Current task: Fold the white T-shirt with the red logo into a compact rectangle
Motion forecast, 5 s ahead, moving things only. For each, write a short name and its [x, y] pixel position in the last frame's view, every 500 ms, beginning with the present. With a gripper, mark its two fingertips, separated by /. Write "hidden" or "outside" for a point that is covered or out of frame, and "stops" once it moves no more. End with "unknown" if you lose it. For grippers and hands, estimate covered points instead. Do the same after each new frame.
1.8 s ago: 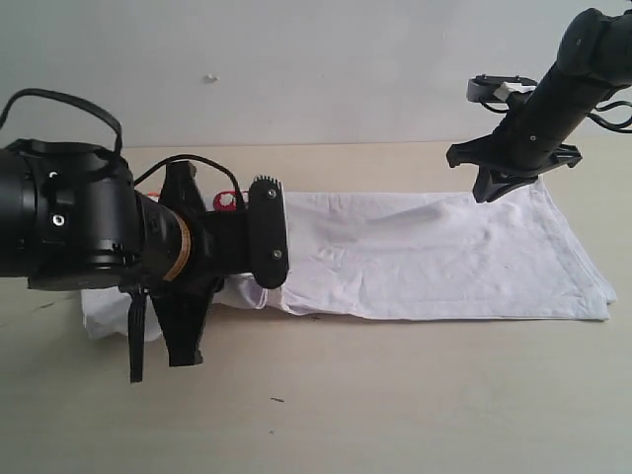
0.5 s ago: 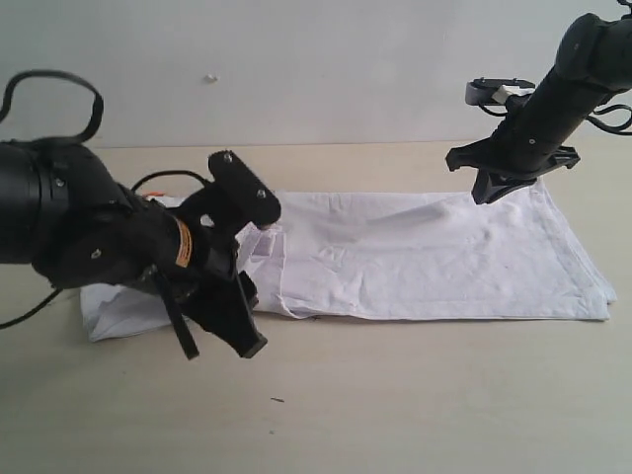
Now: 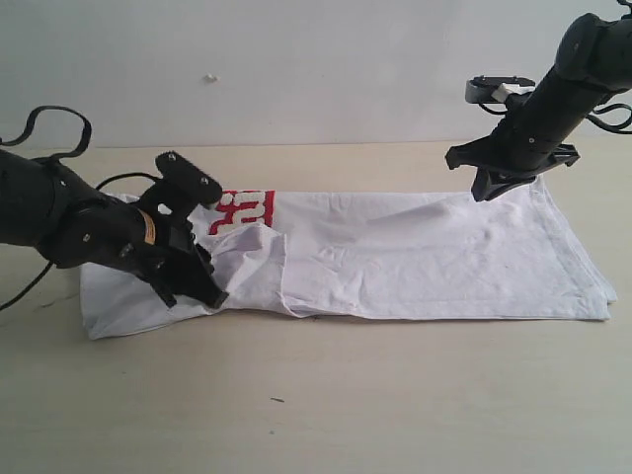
robot's left gripper: [194, 263]/[215, 281] [187, 211]/[207, 227] [206, 281]/[206, 281] [179, 189]/[179, 190] [220, 274]/[220, 274] [193, 230]/[193, 230] [182, 222]/[183, 223] [94, 225]/[112, 227] [83, 210]/[116, 198] [84, 243]/[120, 230] [120, 245]/[128, 242]
robot's right gripper: [474, 198]/[482, 197] [473, 194]/[482, 194] [473, 196]/[482, 195] [474, 196]/[482, 195] [474, 198]/[482, 197] [474, 199]/[483, 199] [474, 196]/[483, 196] [494, 229]/[504, 228] [492, 229]/[501, 228] [490, 204]/[500, 203] [463, 163]/[473, 163]

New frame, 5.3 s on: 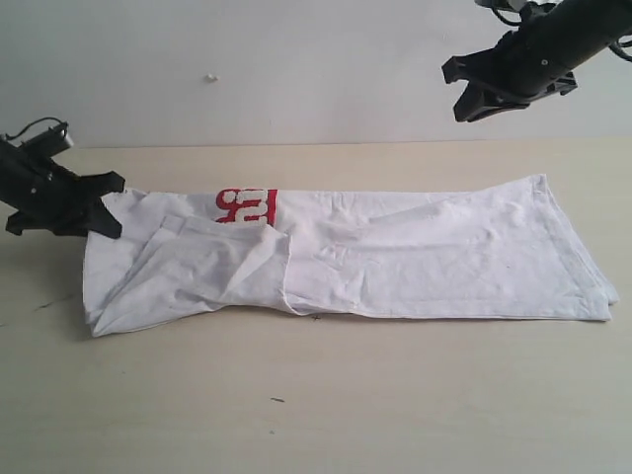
white T-shirt with red logo: [344, 257] [357, 240] [423, 240] [445, 262] [445, 262] [445, 262] [442, 262] stops
robot's left gripper: [117, 236]/[122, 234] [215, 122]/[220, 120] [415, 108]/[421, 106] [462, 157]/[519, 162] [304, 88]/[354, 93] [289, 88]/[337, 93] [290, 85]/[338, 90] [286, 94]/[333, 101] stops
robot's right gripper: [454, 115]/[463, 116] [440, 107]/[472, 113] [497, 42]/[533, 53] [497, 48]/[533, 59] [505, 176]/[542, 187] [504, 243]/[541, 254] [495, 242]/[530, 254] [489, 246]/[524, 254] [510, 234]/[548, 239] [493, 242]/[529, 249] [483, 242]/[518, 252]

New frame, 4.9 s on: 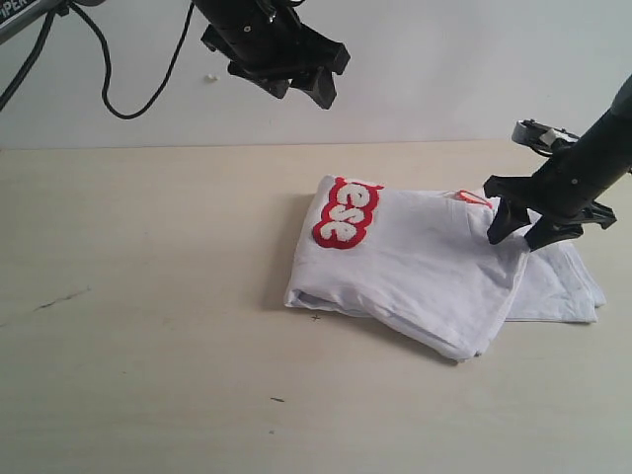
white T-shirt with red logo: [440, 262] [437, 260] [450, 255] [474, 249] [499, 242] [500, 246] [478, 257] [424, 267] [402, 273] [392, 276] [402, 266]
robot's left gripper: [285, 94]/[331, 104] [282, 93]/[327, 103] [282, 93]/[327, 103] [319, 135]/[356, 149] [382, 214]/[400, 231] [393, 268]/[393, 268] [365, 288]/[365, 289] [294, 298]/[295, 298] [282, 264]/[283, 265] [355, 241]/[355, 241] [344, 240]/[344, 241]
robot's right gripper: [487, 242]/[522, 251] [486, 255]/[502, 257] [581, 102]/[585, 101] [616, 160]/outside [541, 185]/[541, 185] [527, 200]/[527, 200] [514, 198]/[518, 198] [495, 192]/[519, 191] [476, 179]/[499, 180] [461, 232]/[488, 234] [461, 175]/[463, 174]

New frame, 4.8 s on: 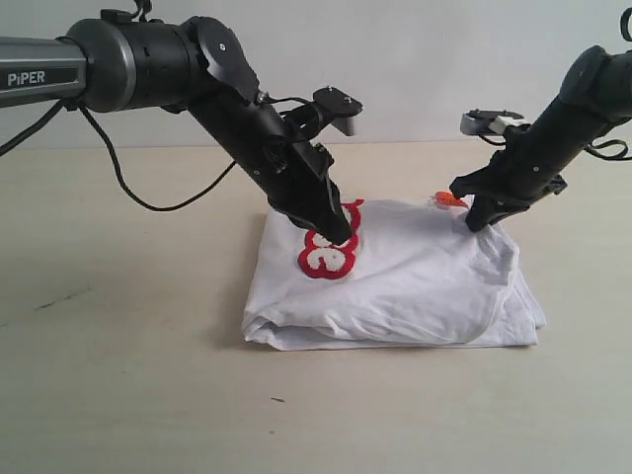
white T-shirt with red logo: [393, 276] [416, 251] [421, 254] [406, 262] [378, 270] [351, 279] [312, 288] [301, 291] stops
robot's left gripper: [348, 240]/[348, 240] [340, 231]/[340, 231] [329, 293]/[329, 293] [254, 306]/[254, 307] [380, 261]/[380, 261] [323, 307]/[324, 307] [239, 320]/[240, 320] [260, 334]/[260, 334] [256, 225]/[256, 226] [215, 103]/[216, 104] outside
robot's right gripper: [470, 227]/[472, 227] [480, 173]/[490, 169] [489, 171]/[523, 163] [486, 130]/[509, 128] [491, 134]/[492, 134] [493, 133]/[493, 133] [492, 133]/[492, 133] [500, 99]/[501, 99] [514, 55]/[515, 55] [559, 12]/[559, 12] outside

